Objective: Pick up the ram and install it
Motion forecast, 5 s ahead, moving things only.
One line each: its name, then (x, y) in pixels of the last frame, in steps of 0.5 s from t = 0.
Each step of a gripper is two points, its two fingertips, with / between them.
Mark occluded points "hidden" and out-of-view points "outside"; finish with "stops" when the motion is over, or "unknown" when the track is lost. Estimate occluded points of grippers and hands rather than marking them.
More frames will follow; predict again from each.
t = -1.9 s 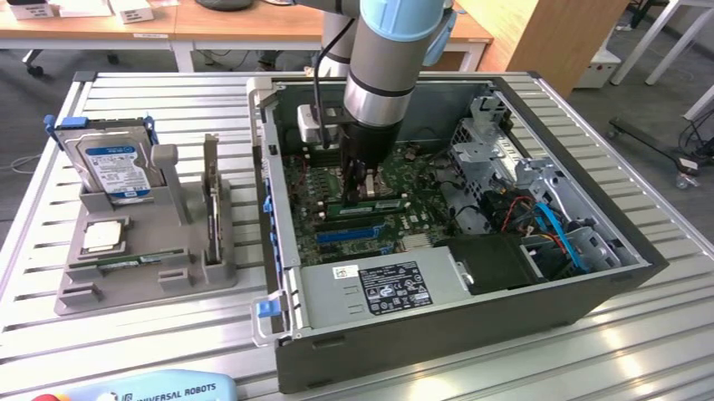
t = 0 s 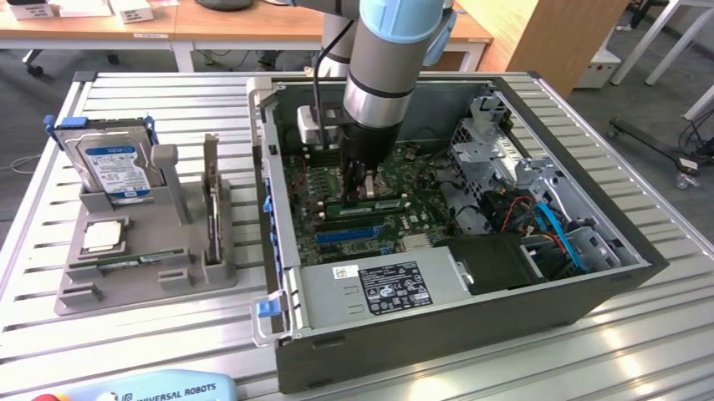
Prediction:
black robot gripper: (350, 205)/(350, 200) (350, 205)/(350, 201) (350, 206)/(350, 201) (350, 206)/(350, 202) (350, 205)/(350, 200) (350, 203)/(350, 199) (351, 200)/(351, 196) (351, 198)/(351, 193) (353, 196)/(353, 192) (358, 196)/(358, 192) (363, 196)/(363, 192)

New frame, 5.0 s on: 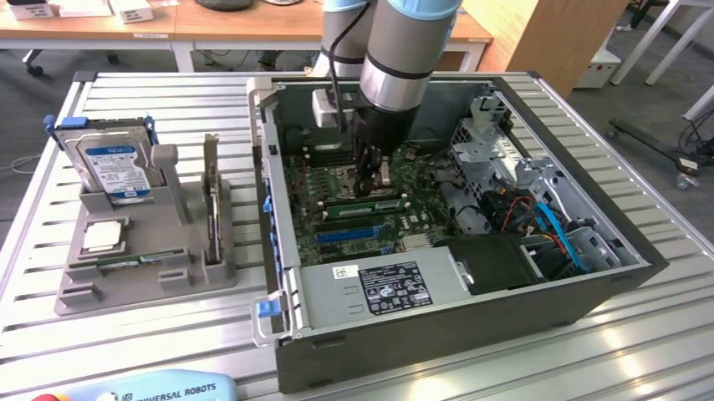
black robot gripper: (363, 196)/(363, 192) (368, 195)/(368, 191) (373, 194)/(373, 190) stops

